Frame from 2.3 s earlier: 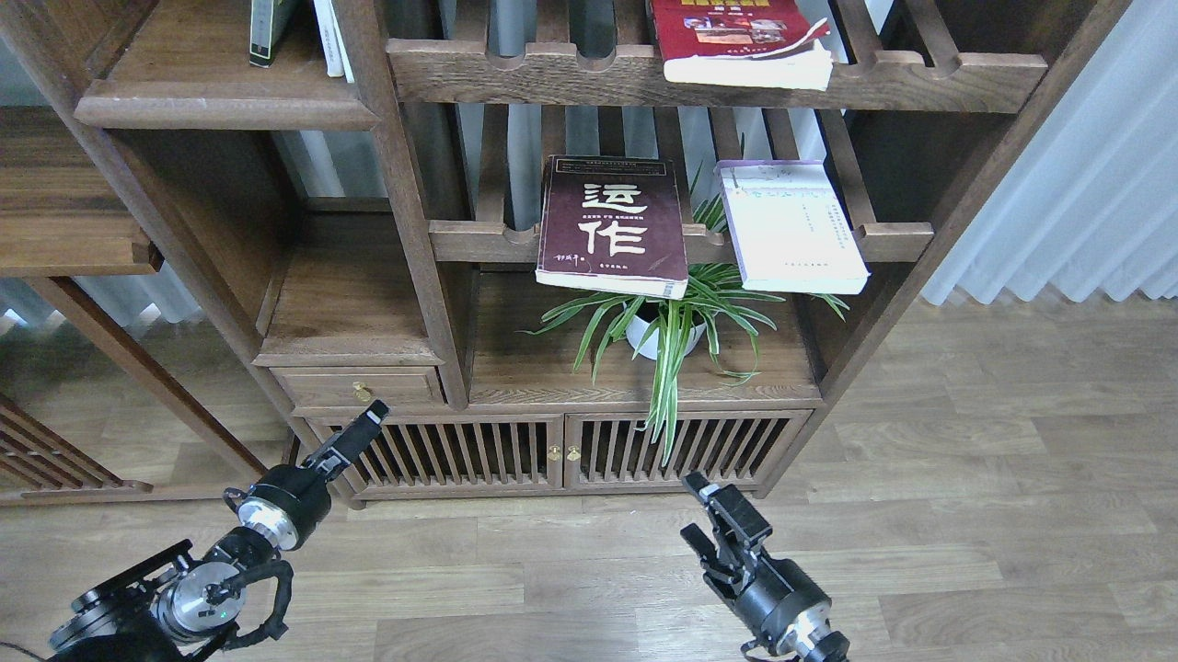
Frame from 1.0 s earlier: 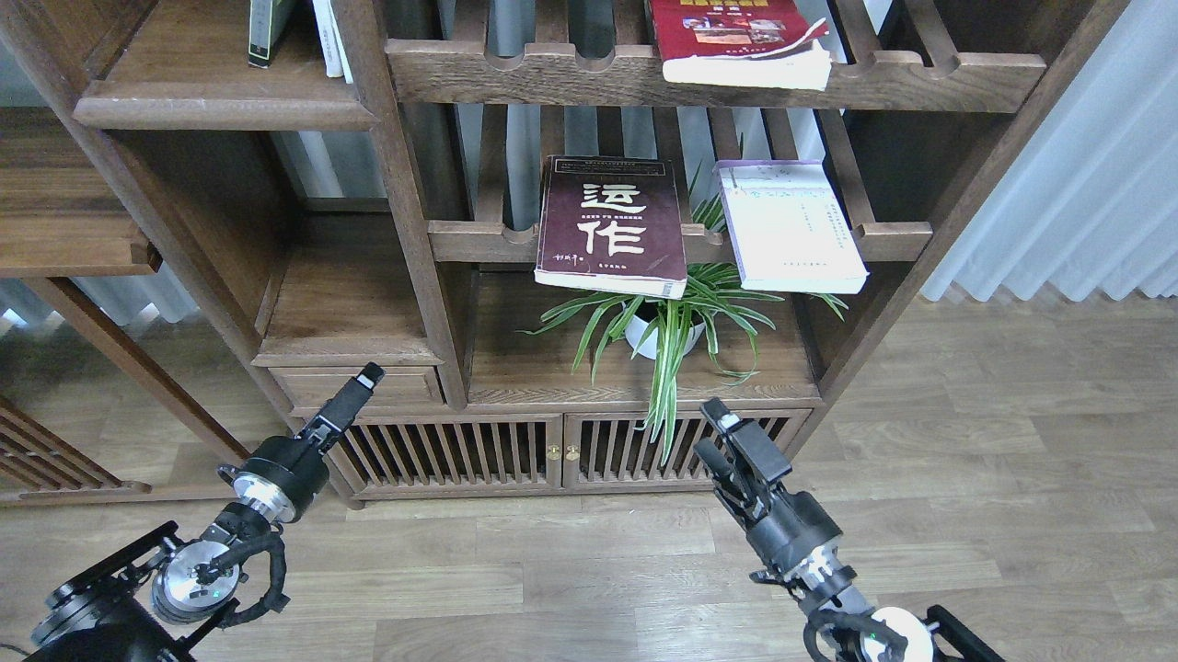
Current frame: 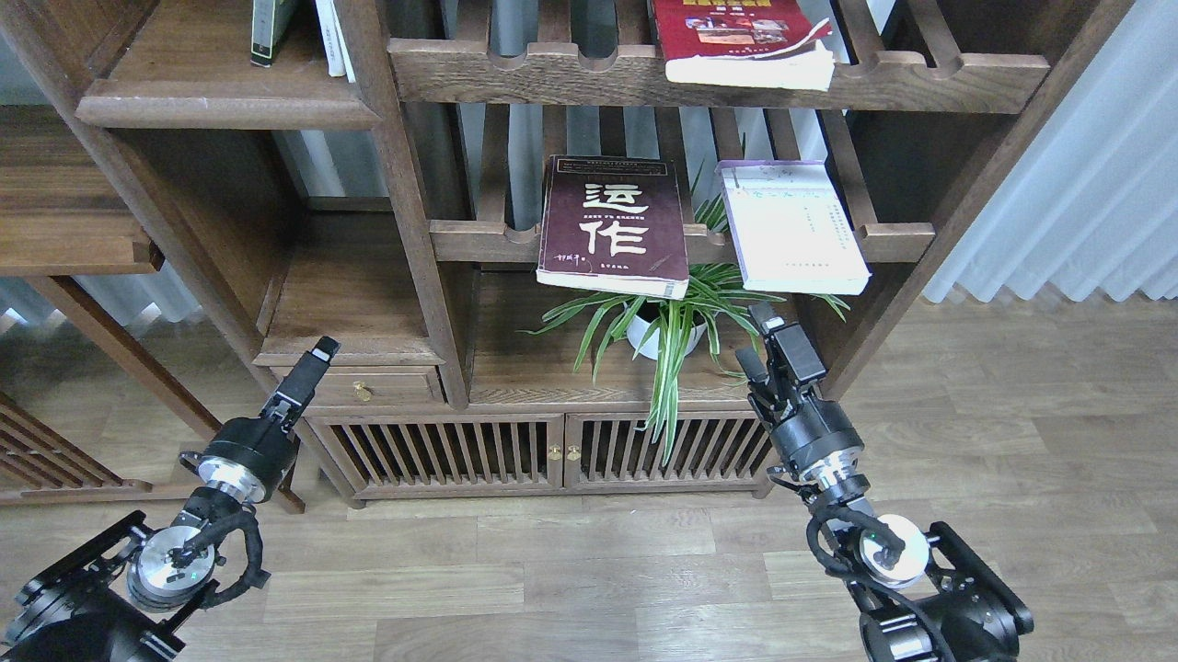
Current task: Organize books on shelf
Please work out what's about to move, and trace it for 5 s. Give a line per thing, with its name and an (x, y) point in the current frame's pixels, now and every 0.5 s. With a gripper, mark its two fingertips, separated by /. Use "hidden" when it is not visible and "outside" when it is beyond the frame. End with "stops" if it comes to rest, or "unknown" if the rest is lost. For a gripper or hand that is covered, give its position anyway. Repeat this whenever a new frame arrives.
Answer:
white book: (791, 226) (791, 226) (791, 226) (793, 222) (817, 230) (845, 256) (779, 349) (636, 499) (628, 491) (621, 483) (608, 486)
robot's left gripper: (290, 342)/(356, 382) (272, 334)/(341, 374) (269, 333)/(338, 372) (262, 335)/(332, 373) (260, 339)/(330, 377) (296, 355)/(361, 396) (388, 369)/(446, 416) (552, 475)/(586, 549) (505, 433)/(544, 501) (527, 441)/(570, 506) (547, 450)/(592, 511)
robot's right gripper: (784, 308)/(714, 331) (787, 283)/(721, 299) (823, 277)/(773, 277) (805, 264)/(801, 264) (826, 241)/(822, 240) (871, 391)/(867, 390) (751, 501)/(747, 501) (670, 528)/(665, 529) (674, 504)/(669, 506) (664, 507)/(659, 509) (646, 520)/(641, 522)

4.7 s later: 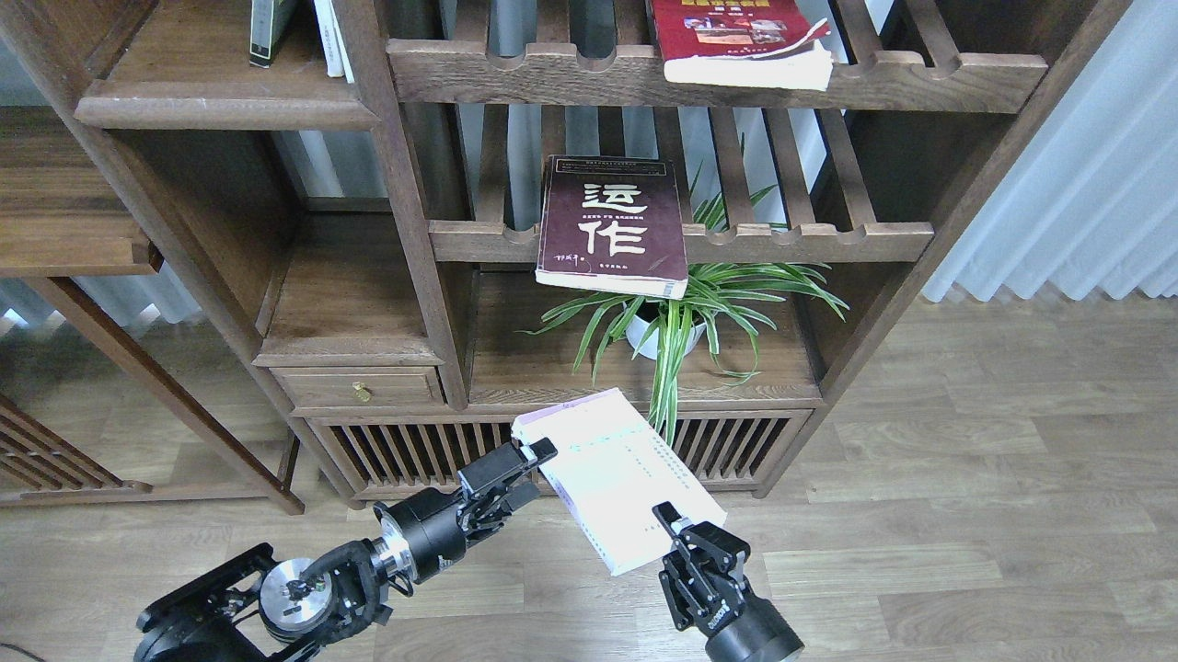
white book: (618, 480) (604, 490) (596, 500) (590, 494) (585, 484) (429, 390) (318, 253) (210, 77) (145, 10) (174, 2) (155, 0)
robot's left gripper: (538, 446)/(583, 507) (540, 453)/(586, 512) (548, 460)/(585, 508) (571, 479)/(575, 484) (573, 466)/(575, 469) (376, 351)/(379, 354) (297, 225)/(299, 229) outside outside outside outside
robot's right gripper: (653, 515)/(647, 517) (646, 521)/(640, 523) (639, 530)/(632, 533) (638, 533)/(631, 537) (658, 545)/(597, 584) (669, 574)/(611, 613) (677, 581)/(620, 620) (678, 576)/(621, 614) (681, 574)/(623, 611) (675, 566)/(618, 604) (677, 564)/(620, 602)

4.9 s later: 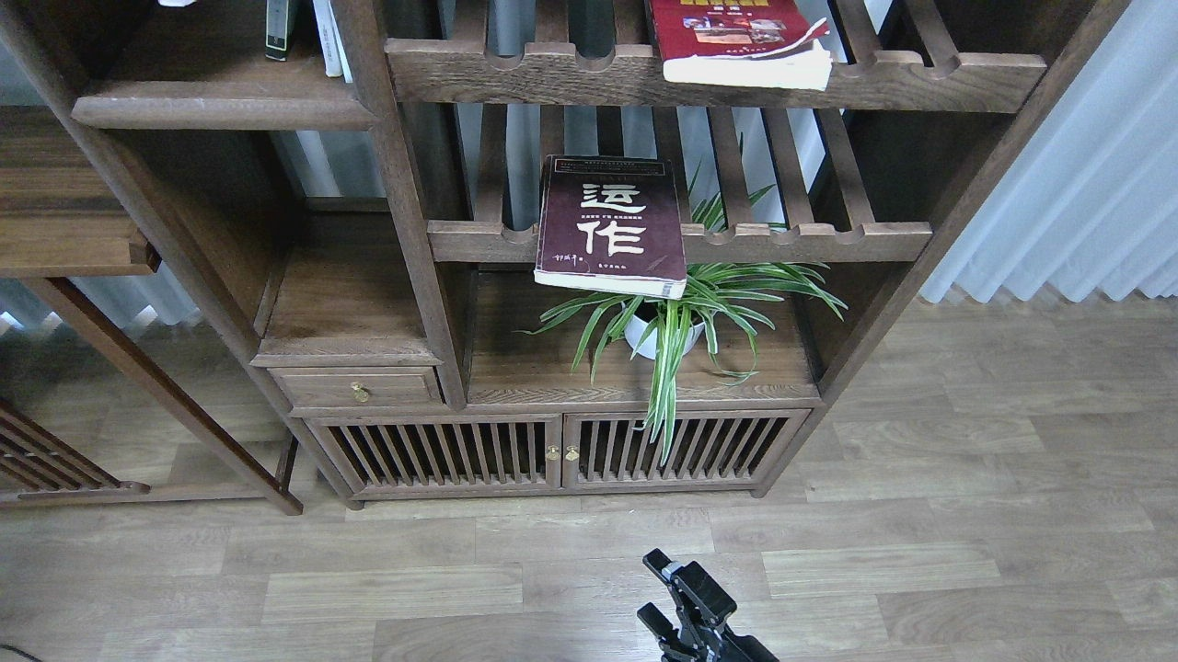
white book: (177, 0) (92, 2) (132, 3) (166, 4) (194, 4) (216, 13) (227, 21) stops
robot's left gripper: outside outside outside outside outside outside outside outside/(195, 36) (151, 272)/(237, 326) (91, 344)/(180, 388) (82, 361)/(169, 404)
robot's right gripper: (676, 564)/(619, 602) (678, 560)/(621, 597) (678, 553)/(620, 590) (680, 538)/(622, 572) (684, 529)/(625, 562) (681, 516)/(622, 548) (686, 517)/(627, 546) (710, 469)/(648, 491) (718, 388)/(654, 416) (735, 284)/(668, 327) (730, 122)/(649, 155)

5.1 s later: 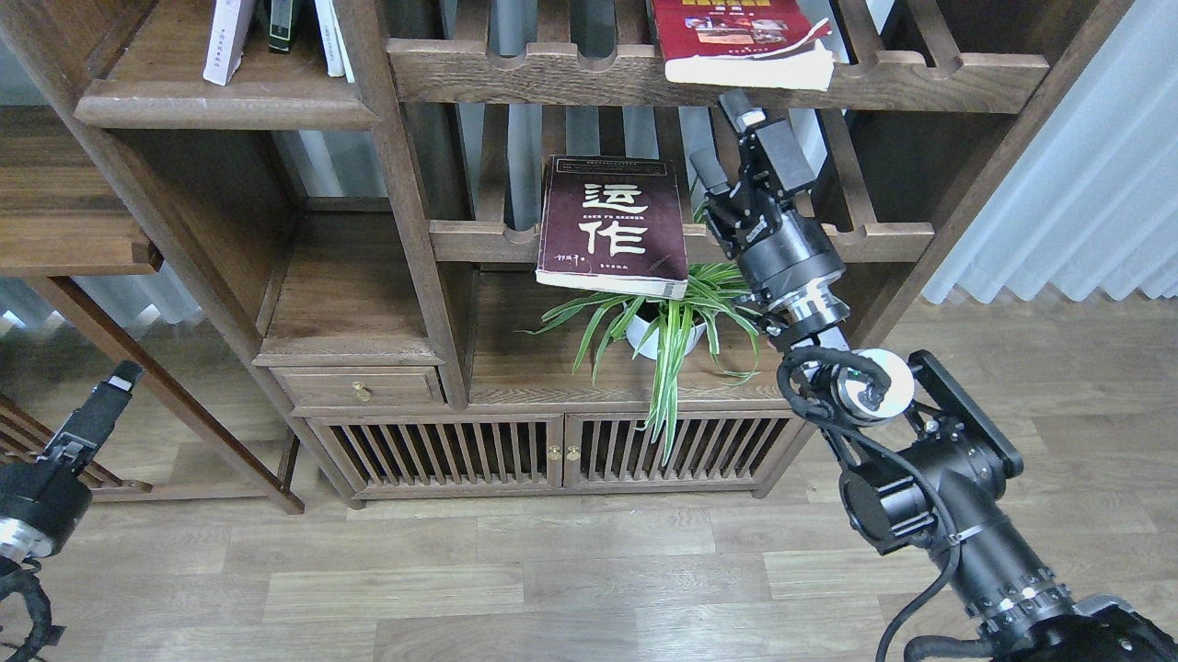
red book: (740, 31) (740, 31) (740, 31) (740, 31) (740, 28) (829, 152) (896, 330) (777, 421) (651, 470) (613, 487) (586, 505)
robot's left gripper: (82, 362)/(169, 404) (85, 356)/(171, 399) (77, 354)/(166, 396) (73, 353)/(162, 395) (85, 358)/(174, 398) (164, 404)/(240, 444) (268, 447)/(333, 488) (361, 488)/(419, 533) (460, 483)/(519, 526) (528, 505)/(580, 543) (534, 512)/(571, 541)
robot's right gripper: (752, 111)/(670, 141) (779, 68)/(698, 90) (772, 43)/(697, 61) (768, 47)/(762, 48) (775, 61)/(771, 62) (880, 217)/(875, 218) (925, 375)/(921, 375) (789, 458)/(786, 459) (693, 491)/(688, 493) (645, 512)/(641, 514) (629, 524)/(624, 527)

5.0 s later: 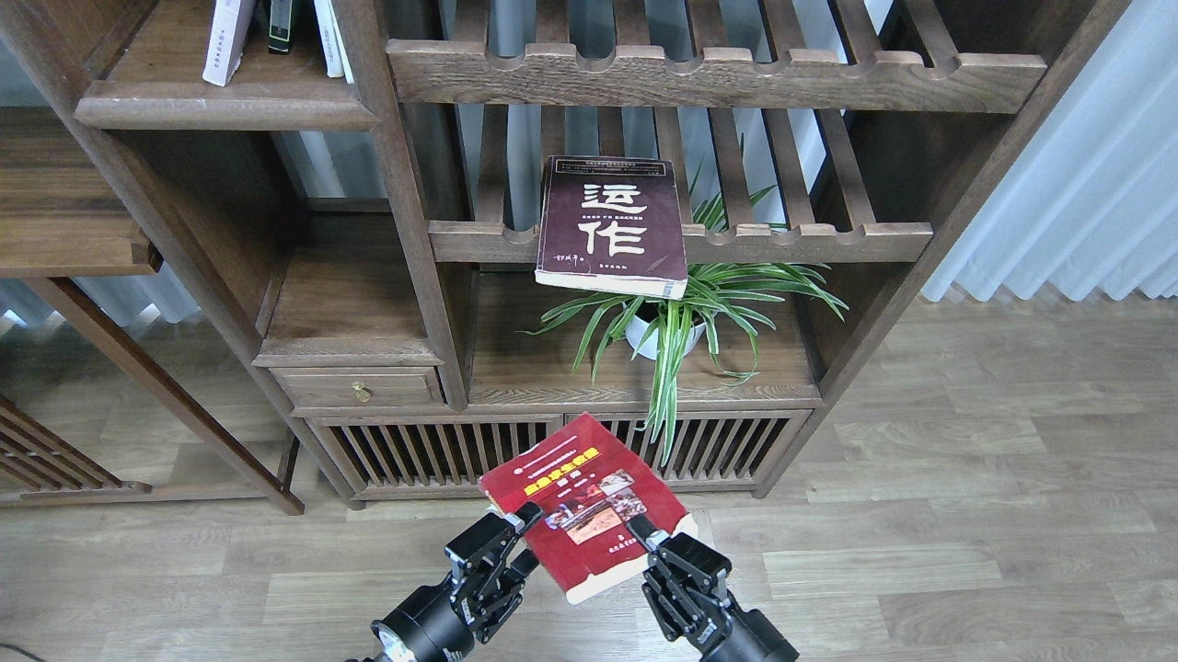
red book: (585, 506) (572, 527) (485, 456) (286, 301) hidden hidden hidden (189, 4) (158, 31) stops
robot's left gripper: (534, 512)/(571, 540) (540, 515)/(544, 518) (511, 471)/(515, 474) (228, 250)/(234, 254) outside outside outside outside outside (270, 171)/(336, 249) (264, 431)/(314, 492)
robot's right gripper: (628, 524)/(624, 527) (621, 541)/(615, 546) (638, 554)/(580, 611) (638, 558)/(580, 616) (638, 558)/(580, 616) (636, 558)/(578, 617) (635, 557)/(577, 616) (636, 556)/(578, 615) (642, 551)/(583, 608) (659, 501)/(599, 554) (681, 375)/(618, 420)

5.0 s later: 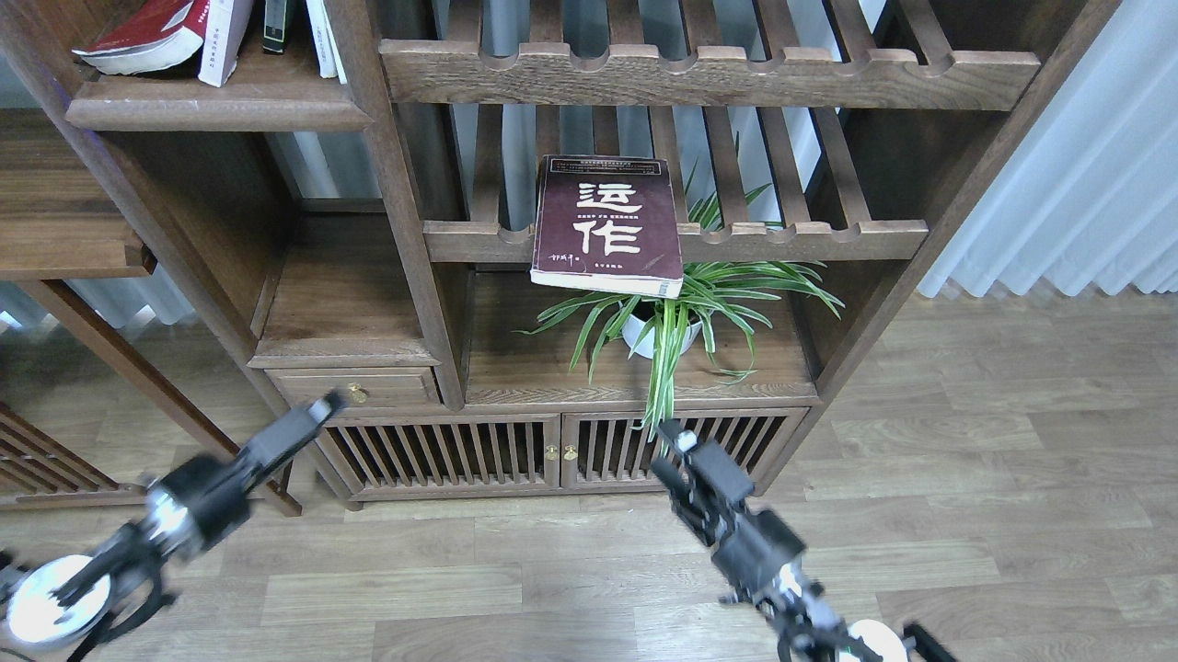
maroon book with large Chinese characters: (611, 224) (611, 224) (611, 224) (611, 223) (611, 219) (568, 237) (523, 325) (512, 407) (508, 464) (512, 482) (513, 493)
robot's left gripper: (274, 422)/(324, 483) (164, 460)/(223, 515) (152, 447)/(214, 501) (144, 437)/(208, 490) (125, 436)/(191, 488) (128, 446)/(194, 497) (202, 437)/(271, 472) (349, 417)/(406, 459) (390, 418)/(442, 459) (471, 441)/(491, 458) (485, 457)/(489, 461)
robot's right gripper: (683, 385)/(620, 430) (656, 294)/(600, 337) (674, 258)/(619, 294) (662, 252)/(624, 276) (633, 264)/(629, 266) (572, 287)/(569, 289) (561, 410)/(557, 414) (549, 485)/(544, 492) (548, 508)/(542, 516) (548, 531)/(541, 540) (563, 516)/(535, 556)

